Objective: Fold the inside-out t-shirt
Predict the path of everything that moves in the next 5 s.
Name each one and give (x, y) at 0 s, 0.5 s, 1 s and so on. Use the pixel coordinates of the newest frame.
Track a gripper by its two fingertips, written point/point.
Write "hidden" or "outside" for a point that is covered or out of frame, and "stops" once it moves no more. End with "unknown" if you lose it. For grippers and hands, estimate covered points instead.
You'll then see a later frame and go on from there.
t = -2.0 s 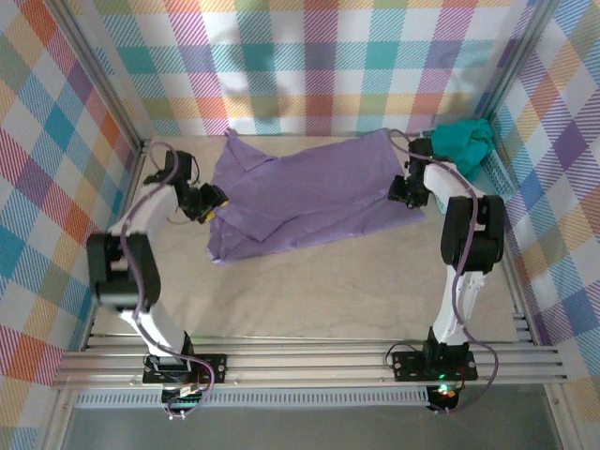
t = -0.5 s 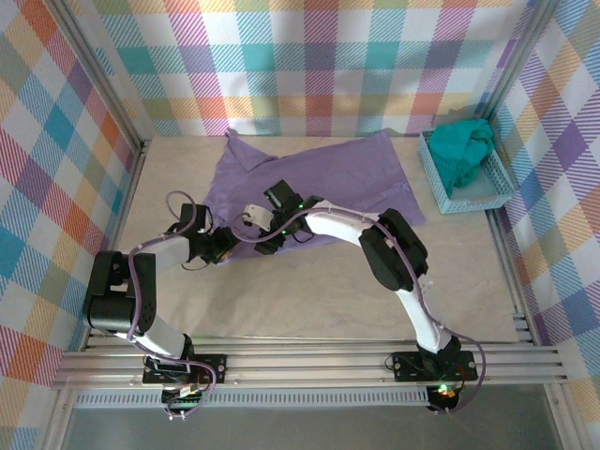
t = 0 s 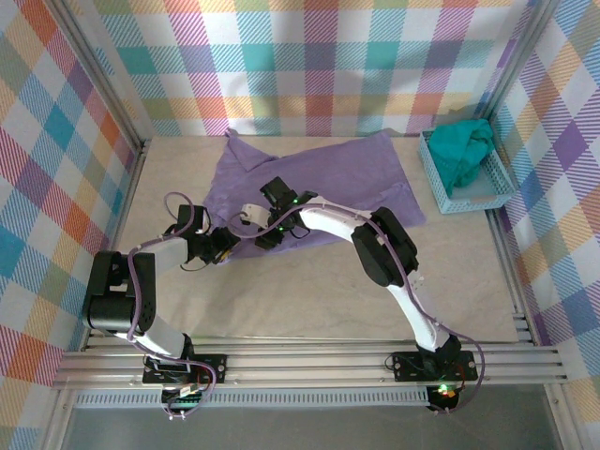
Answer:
purple t-shirt: (308, 196) (308, 196) (308, 196) (308, 196) (308, 196) (310, 211) (309, 236) stops
robot's left gripper: (228, 251)/(237, 242) (228, 251)/(237, 242) (228, 251)/(237, 242) (228, 249)/(238, 240) (223, 235)/(235, 226) (236, 243)/(248, 235) (222, 259)/(235, 250) (233, 208)/(245, 199) (230, 165)/(242, 158) (236, 162)/(243, 158) (240, 156)/(241, 156)
robot's right gripper: (257, 243)/(260, 232) (258, 234)/(259, 234) (271, 202)/(271, 201) (304, 192)/(313, 190) (386, 198)/(400, 199) (400, 223)/(410, 224) (370, 246)/(383, 246) (350, 205)/(365, 205) (371, 192)/(386, 192) (372, 194)/(388, 194) (386, 181)/(404, 182)

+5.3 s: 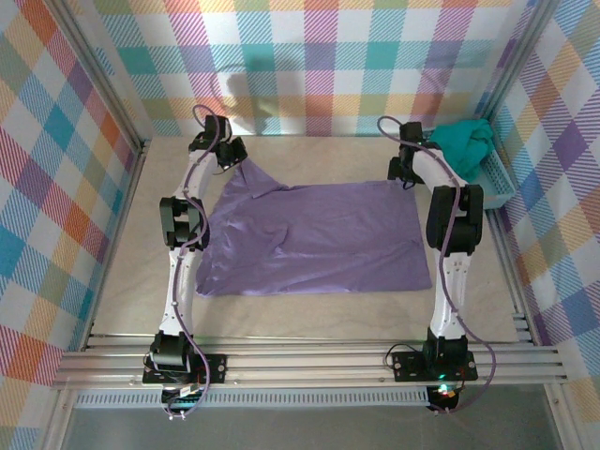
purple t-shirt: (308, 237) (308, 237) (308, 236) (308, 241) (310, 250) (310, 254) stops
robot's left gripper: (242, 155)/(242, 155) (243, 152)/(243, 152) (235, 141)/(235, 141) (219, 163)/(219, 163) (218, 211)/(218, 211) (217, 236)/(217, 236) (221, 253)/(221, 253) (225, 247)/(225, 247) (225, 249)/(225, 249) (225, 252)/(225, 252) (222, 278)/(226, 274)
robot's right gripper: (396, 175)/(415, 177) (400, 179)/(406, 179) (407, 179)/(408, 179) (409, 188)/(410, 188) (412, 204)/(413, 204) (415, 215)/(417, 215) (361, 223)/(377, 216) (248, 279)/(263, 250) (243, 260)/(263, 235) (259, 250)/(272, 235) (273, 286)/(278, 276)

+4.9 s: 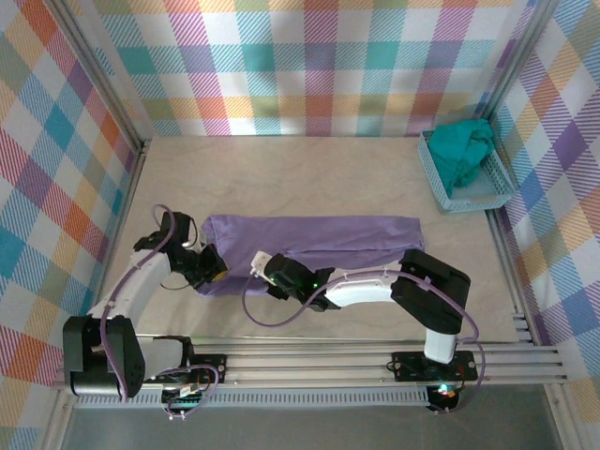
purple t-shirt: (310, 255) (310, 255) (310, 255) (310, 255) (310, 255) (312, 255) (301, 252) (281, 243) (280, 233) (279, 233) (278, 237)
robot's left gripper: (225, 272)/(225, 271) (215, 256)/(226, 246) (235, 245)/(247, 237) (199, 240)/(223, 225) (204, 254)/(233, 243) (236, 248)/(250, 243) (231, 246)/(232, 246) (177, 204)/(177, 204) (237, 199)/(238, 199) (294, 224)/(315, 233) (255, 228)/(276, 224)
robot's right gripper: (269, 275)/(274, 267) (273, 289)/(280, 269) (267, 271)/(273, 265) (269, 275)/(282, 262) (269, 276)/(283, 261) (270, 277)/(285, 262) (278, 270)/(294, 257) (323, 238)/(344, 231) (344, 237)/(368, 232) (364, 233)/(390, 231) (356, 231)/(381, 229)

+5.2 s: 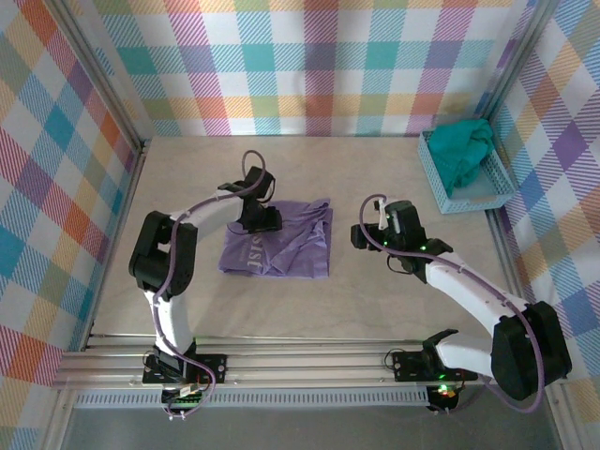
purple t-shirt: (277, 238) (278, 239) (279, 240) (286, 243) (290, 248) (294, 254) (296, 255) (296, 251) (301, 207) (309, 229) (312, 230)
robot's left gripper: (265, 229)/(277, 227) (321, 259)/(330, 261) (274, 232)/(291, 231) (251, 264)/(267, 260) (309, 262)/(328, 264) (257, 209)/(278, 204) (271, 214)/(284, 211) (274, 211)/(275, 211) (266, 130)/(266, 130) (278, 226)/(278, 226) (280, 216)/(280, 216)
robot's right gripper: (356, 230)/(381, 228) (367, 224)/(395, 223) (319, 237)/(338, 232) (316, 249)/(329, 249) (325, 198)/(342, 200) (327, 213)/(348, 216) (322, 219)/(333, 220) (328, 209)/(330, 210) (335, 123)/(337, 123) (335, 213)/(336, 213) (339, 207)/(341, 207)

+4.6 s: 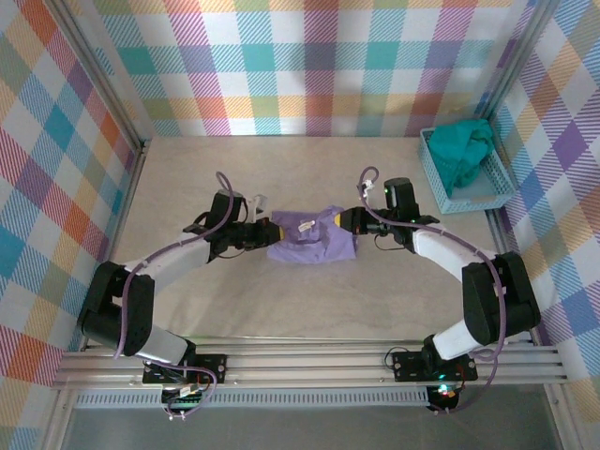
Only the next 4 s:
purple t-shirt: (312, 236) (311, 228) (310, 224) (309, 223) (318, 224) (254, 209) (183, 189) (171, 191) (171, 191)
robot's left gripper: (281, 234)/(281, 234) (280, 213)/(280, 213) (266, 206)/(280, 202) (265, 223)/(287, 217) (294, 221)/(299, 220) (230, 203)/(232, 203) (153, 179)/(156, 181) (132, 170)/(161, 173) (152, 233)/(185, 219)
robot's right gripper: (337, 219)/(338, 219) (339, 205)/(341, 205) (340, 201)/(353, 203) (338, 214)/(356, 215) (337, 215)/(354, 217) (342, 212)/(360, 213) (341, 211)/(359, 212) (353, 209)/(377, 209) (391, 215)/(426, 213)

